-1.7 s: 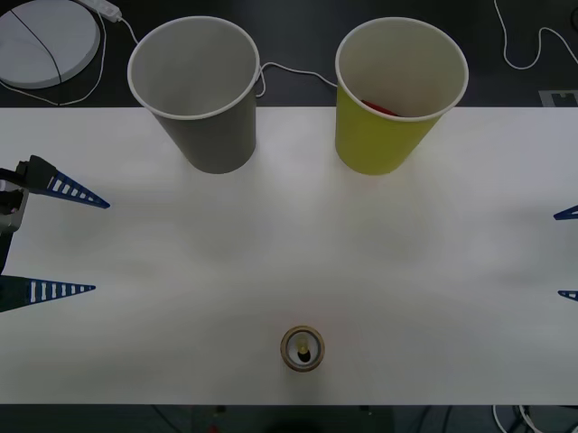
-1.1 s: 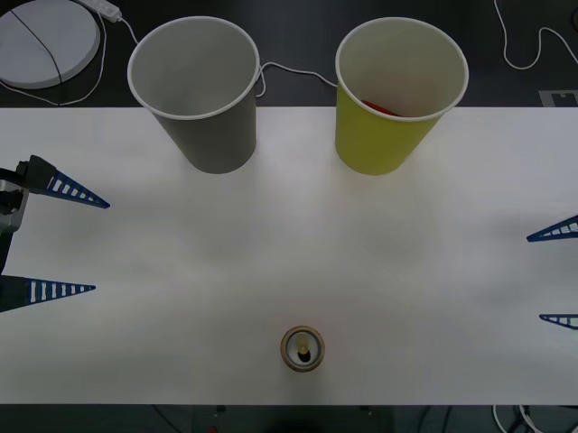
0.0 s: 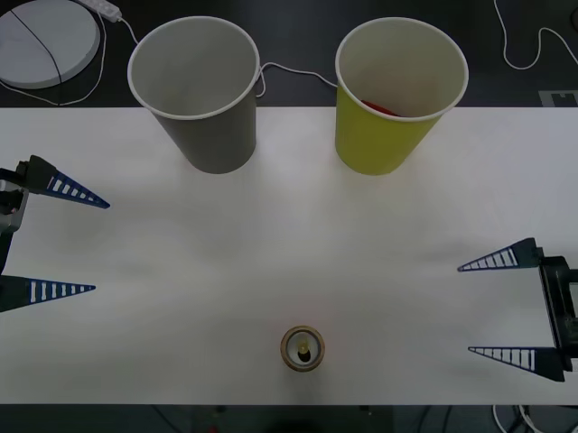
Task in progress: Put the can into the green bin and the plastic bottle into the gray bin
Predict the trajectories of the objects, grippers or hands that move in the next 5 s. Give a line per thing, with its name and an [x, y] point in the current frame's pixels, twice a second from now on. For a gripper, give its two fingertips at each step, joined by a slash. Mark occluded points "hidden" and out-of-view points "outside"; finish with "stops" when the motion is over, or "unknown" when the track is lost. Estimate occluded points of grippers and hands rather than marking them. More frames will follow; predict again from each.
red and gold soda can: [303, 349] [303, 349] [303, 349] [303, 349] [303, 349] [303, 349] [303, 350] [302, 347] [317, 330] [363, 291] [421, 258]
robot's right gripper: [474, 345]/[463, 271] [442, 352]/[432, 282] [401, 373]/[392, 303] [360, 372]/[355, 304] [320, 373]/[319, 307] [292, 381]/[292, 315] [285, 381]/[286, 318] [284, 359]/[285, 342] [298, 341]/[299, 325] [349, 303]/[350, 287] [406, 264]/[408, 250]

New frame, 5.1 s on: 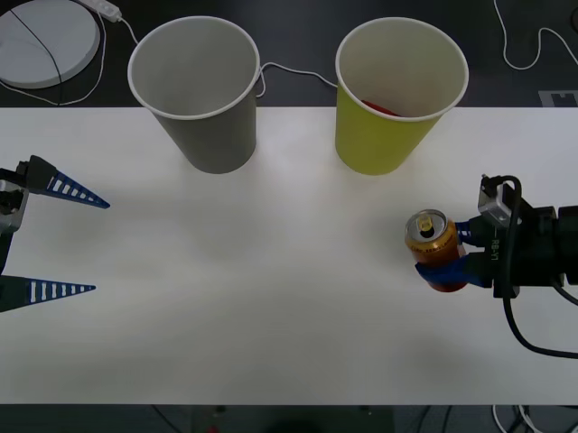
red and gold soda can: [436, 251] [496, 204] [514, 146] [499, 85] [466, 42] [439, 36] hidden hidden hidden hidden hidden
robot's right gripper: [419, 256]/[422, 242] [476, 214]/[479, 201] [490, 156]/[496, 144] [473, 96]/[480, 85] [446, 49]/[454, 40] [417, 43]/[427, 32] [396, 61]/[430, 19] [414, 54]/[444, 11] [454, 86]/[465, 31] [488, 152]/[482, 80] [505, 222]/[492, 146]

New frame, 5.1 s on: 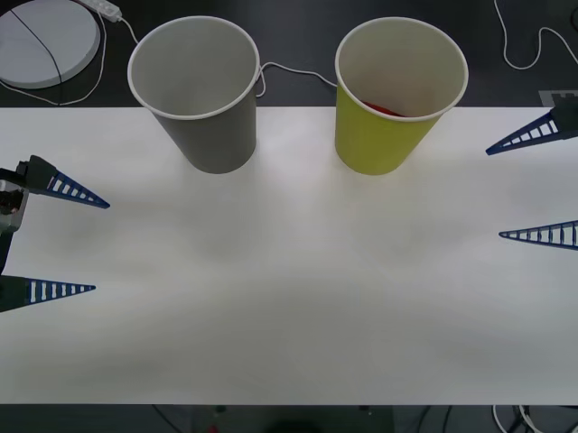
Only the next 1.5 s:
robot's right gripper: [505, 230]/[493, 153] [515, 277]/[503, 199] [509, 299]/[499, 222] [510, 299]/[500, 223]

